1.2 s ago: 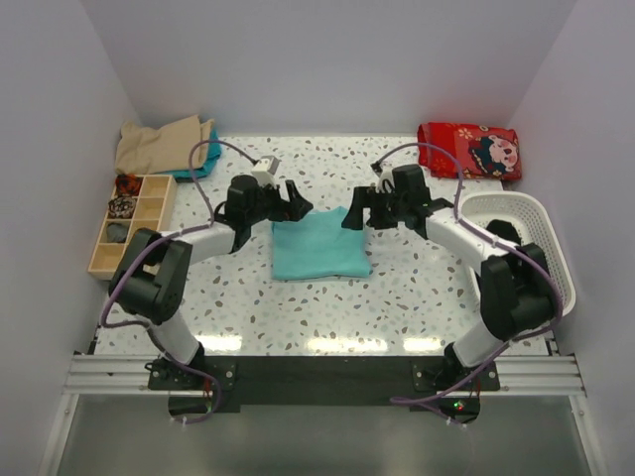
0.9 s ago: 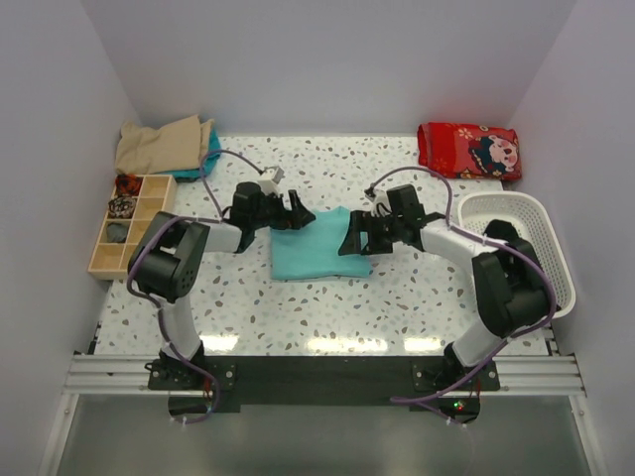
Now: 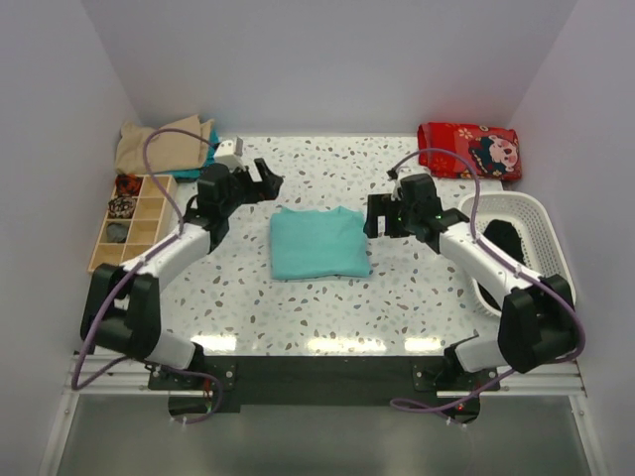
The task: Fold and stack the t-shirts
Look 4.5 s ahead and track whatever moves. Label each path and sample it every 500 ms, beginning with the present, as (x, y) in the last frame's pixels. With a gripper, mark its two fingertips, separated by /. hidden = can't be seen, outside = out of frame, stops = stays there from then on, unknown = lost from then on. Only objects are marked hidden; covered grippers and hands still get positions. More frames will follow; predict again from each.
folded turquoise t-shirt: (319, 244) (319, 244) (319, 244) (329, 234) (347, 215) (273, 154) (213, 134) (183, 138) (179, 145) (179, 145)
robot's left gripper: (253, 181)/(281, 180) (241, 247)/(269, 244) (254, 256)/(280, 252) (298, 241)/(313, 240) (328, 211)/(328, 211) (266, 141)/(266, 141) (181, 124)/(181, 124) (142, 135)/(143, 135) (117, 148)/(149, 141) (185, 107)/(220, 107)
robot's right gripper: (365, 230)/(394, 227) (364, 230)/(393, 226) (364, 231)/(393, 228) (364, 233)/(393, 228) (366, 233)/(395, 229) (366, 239)/(394, 234) (365, 243)/(393, 238) (361, 244)/(387, 240) (359, 244)/(386, 240) (360, 238)/(387, 234)

